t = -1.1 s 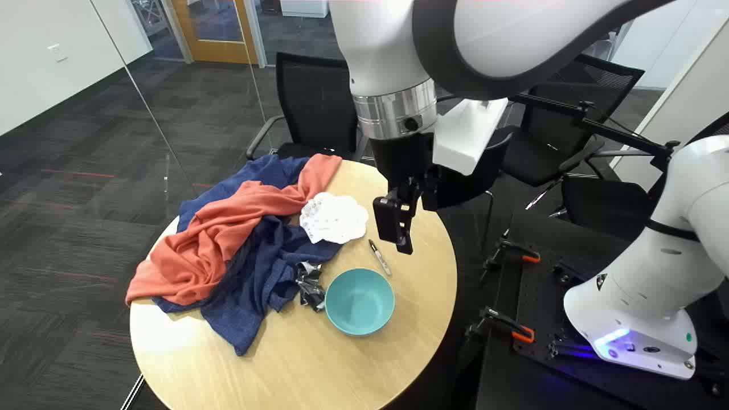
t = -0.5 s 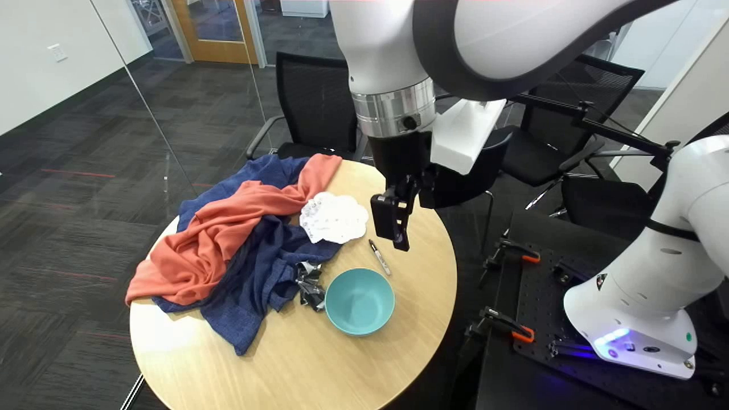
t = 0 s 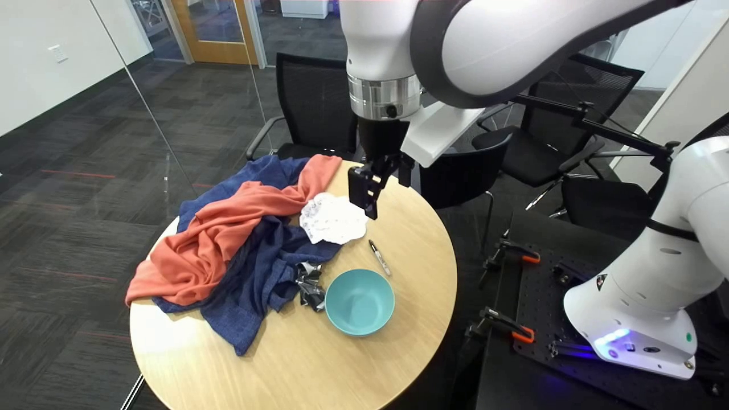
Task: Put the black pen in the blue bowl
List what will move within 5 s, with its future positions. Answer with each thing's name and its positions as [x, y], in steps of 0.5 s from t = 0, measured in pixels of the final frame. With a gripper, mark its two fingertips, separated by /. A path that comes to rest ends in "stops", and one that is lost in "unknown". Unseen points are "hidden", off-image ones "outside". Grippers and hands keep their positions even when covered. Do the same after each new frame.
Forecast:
gripper: [401, 184]/[370, 213] [391, 185]/[361, 204] [386, 205]/[358, 219] [393, 213]/[367, 226] [393, 215]/[367, 228] [393, 224]/[367, 236] [392, 234]/[366, 245] [391, 242]/[366, 253] [386, 247]/[370, 254] [376, 251]/[372, 253] [369, 240]/[366, 242]

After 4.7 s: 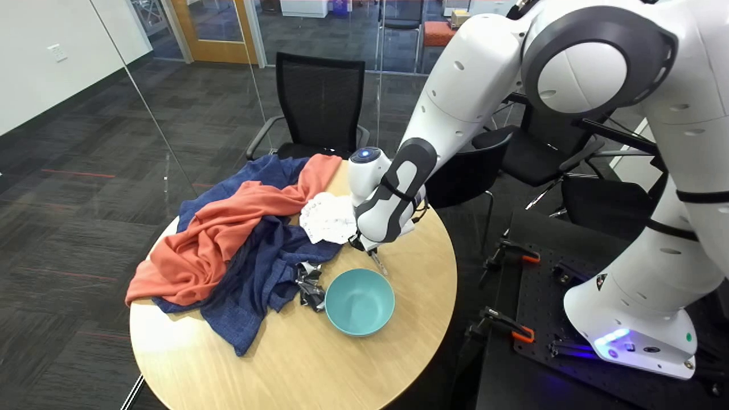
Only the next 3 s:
black marker pen: [376, 257] [373, 245] [372, 257] [371, 272] [364, 291] [357, 310] [364, 309]
gripper: [374, 250]/[370, 252] [368, 234]/[364, 237] [364, 238]/[360, 241] [359, 260]/[355, 264] [363, 274]/[359, 277] [367, 278]/[355, 291] [371, 272]/[347, 296]

